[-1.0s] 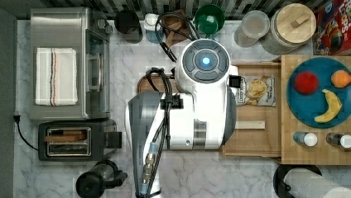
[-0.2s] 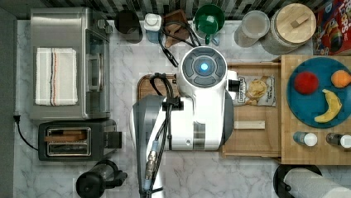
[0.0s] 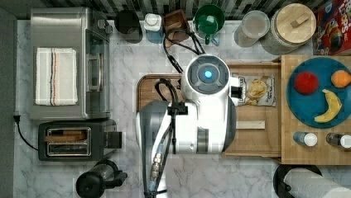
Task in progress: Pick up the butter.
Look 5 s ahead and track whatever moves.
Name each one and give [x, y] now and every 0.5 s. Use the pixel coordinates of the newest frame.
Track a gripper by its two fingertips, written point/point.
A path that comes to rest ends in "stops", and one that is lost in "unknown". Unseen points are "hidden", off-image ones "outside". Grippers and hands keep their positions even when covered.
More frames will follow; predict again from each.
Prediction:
robot gripper: [183, 89]/[210, 89] [217, 90]/[238, 103] [263, 99]/[271, 123] [276, 102]/[277, 126] [263, 98]/[264, 121] [256, 104]/[257, 125] [253, 108]/[254, 129] [254, 111]/[255, 131] [255, 114]/[256, 133] [252, 116]/[252, 134] [251, 121]/[251, 130]

